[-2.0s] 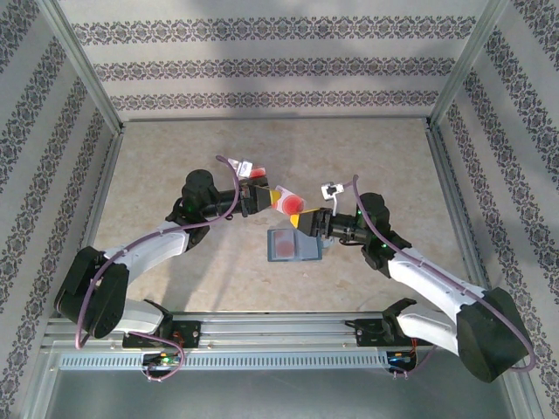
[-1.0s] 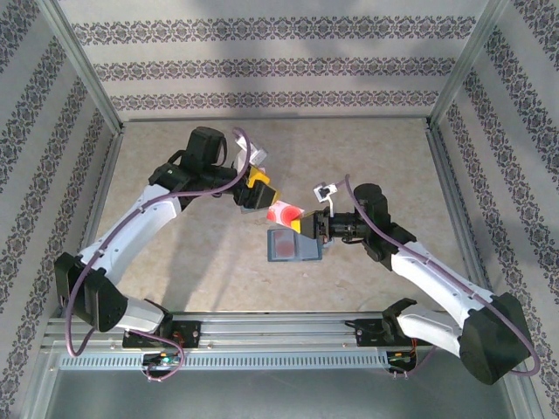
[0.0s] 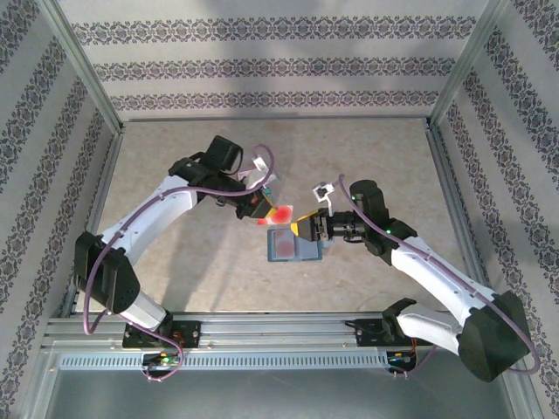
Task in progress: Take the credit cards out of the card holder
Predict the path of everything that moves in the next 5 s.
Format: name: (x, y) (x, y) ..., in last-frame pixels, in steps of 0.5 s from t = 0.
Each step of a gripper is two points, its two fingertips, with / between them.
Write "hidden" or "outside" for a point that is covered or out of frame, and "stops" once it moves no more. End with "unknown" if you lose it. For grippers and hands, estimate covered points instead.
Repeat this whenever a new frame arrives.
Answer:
white card with red circles: (275, 215) (258, 178) (251, 169) (251, 174) stops
robot's left gripper: (275, 211)/(275, 211) (258, 170)/(258, 170) (251, 166)/(251, 166) (250, 171)/(250, 171) (251, 168)/(251, 168) (252, 171)/(252, 172) (249, 165)/(251, 171) (229, 141)/(248, 159) (205, 193)/(233, 194) (197, 205)/(225, 202) (198, 205)/(226, 201)
robot's right gripper: (292, 226)/(299, 221) (309, 211)/(326, 209) (317, 207)/(343, 208) (318, 207)/(345, 208) (318, 207)/(345, 209) (317, 207)/(344, 209) (314, 210)/(341, 211) (297, 226)/(320, 223) (277, 243)/(297, 238) (276, 251)/(296, 245) (279, 247)/(292, 243)

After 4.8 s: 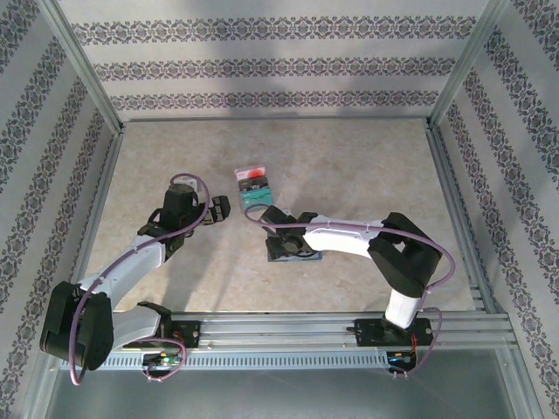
robot's left gripper: (198, 205)/(225, 201) (200, 202)/(227, 198) (209, 199)/(239, 199) (255, 232)/(272, 237) (272, 244)/(279, 245) (275, 242)/(280, 243) stops
robot's right gripper: (276, 249)/(295, 244) (281, 246)/(292, 242) (301, 240)/(316, 237) (315, 242)/(326, 241) (300, 234)/(307, 234) (290, 240)/(295, 241) stops

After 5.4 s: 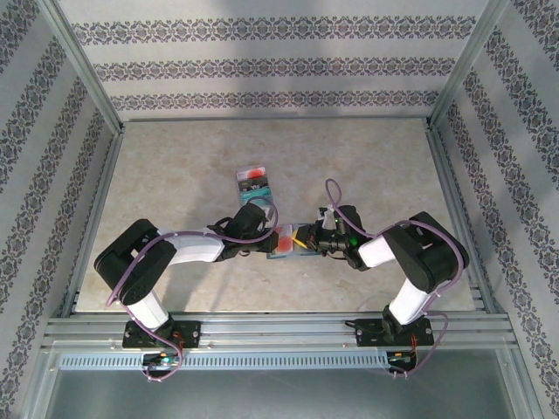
white card with red circles: (283, 239) (285, 238) (285, 239) (286, 239) (288, 239) (290, 238) (296, 237) (303, 231) (304, 226) (299, 231) (294, 227)
robot's left gripper: (276, 240)/(278, 240) (275, 240)/(277, 240) (270, 241)/(275, 242) (278, 239)/(283, 240) (281, 239)/(285, 239) (281, 239)/(285, 240) (280, 239)/(284, 239) (275, 234)/(287, 236) (279, 211)/(293, 223) (289, 226)/(293, 234) (293, 231)/(293, 231)
robot's right gripper: (292, 236)/(292, 236) (294, 233)/(295, 234) (295, 234)/(295, 235) (295, 235)/(295, 235) (291, 237)/(292, 238) (294, 235)/(295, 236) (302, 233)/(302, 233) (308, 227)/(308, 227) (308, 224)/(308, 224) (301, 226)/(301, 226) (298, 226)/(301, 224)

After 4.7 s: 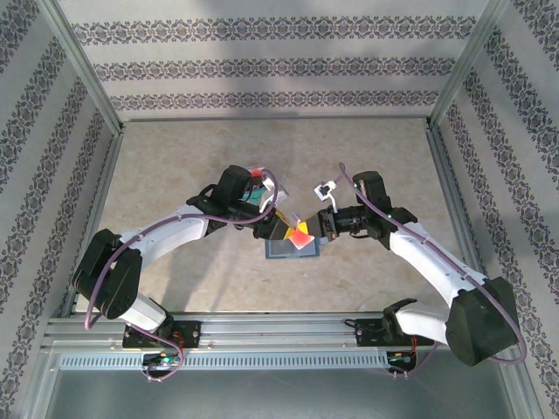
white card with red circles: (298, 232) (291, 223) (282, 201) (282, 200) (283, 198) (283, 199) (284, 206) (280, 216) (278, 221) (277, 221) (265, 193)
robot's left gripper: (292, 228)/(294, 233) (285, 225)/(285, 225) (279, 206)/(279, 206) (278, 201)/(278, 201) (278, 202)/(278, 202) (280, 200)/(280, 201) (264, 183)/(279, 201) (278, 192)/(286, 207) (278, 212)/(281, 219) (278, 215)/(278, 216) (265, 190)/(265, 190)
robot's right gripper: (299, 228)/(299, 227) (300, 220)/(308, 216) (287, 217)/(296, 213) (288, 208)/(294, 206) (294, 204)/(299, 202) (289, 199)/(289, 199) (295, 204)/(295, 204) (286, 216)/(286, 216) (285, 220)/(285, 220) (285, 220)/(285, 220) (290, 216)/(301, 208)

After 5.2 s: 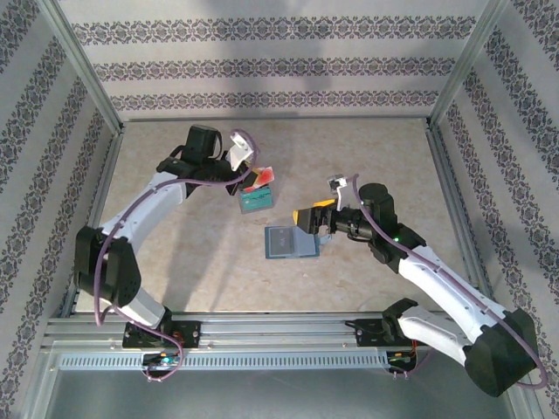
white card with red circles: (259, 179) (253, 171) (252, 170) (252, 172) stops
robot's left gripper: (260, 176)/(260, 176) (251, 164)/(251, 164) (252, 162)/(252, 162) (252, 168)/(252, 168) (252, 171)/(252, 171) (251, 167)/(253, 174) (241, 146)/(253, 163) (223, 176)/(251, 188) (198, 200)/(228, 202) stops
robot's right gripper: (295, 213)/(314, 207) (311, 209)/(337, 210) (314, 206)/(340, 209) (314, 206)/(341, 209) (314, 206)/(341, 209) (314, 206)/(341, 209) (302, 220)/(323, 218) (284, 238)/(300, 235) (274, 245)/(292, 239) (275, 246)/(291, 241) (281, 242)/(293, 238)

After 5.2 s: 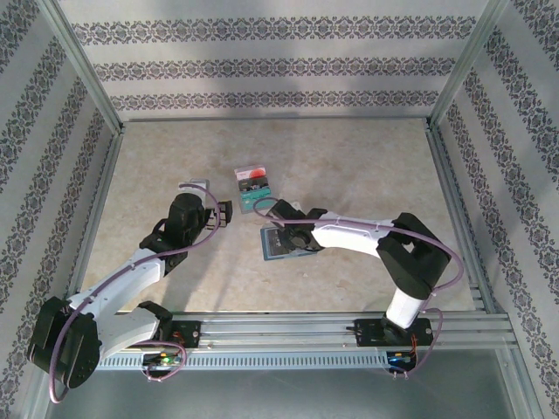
robot's left gripper: (196, 199)/(226, 202) (237, 210)/(260, 221) (260, 233)/(272, 239) (269, 234)/(275, 236) stops
robot's right gripper: (289, 239)/(302, 235) (309, 239)/(322, 237) (321, 232)/(334, 231) (299, 231)/(310, 232) (287, 238)/(293, 239) stops

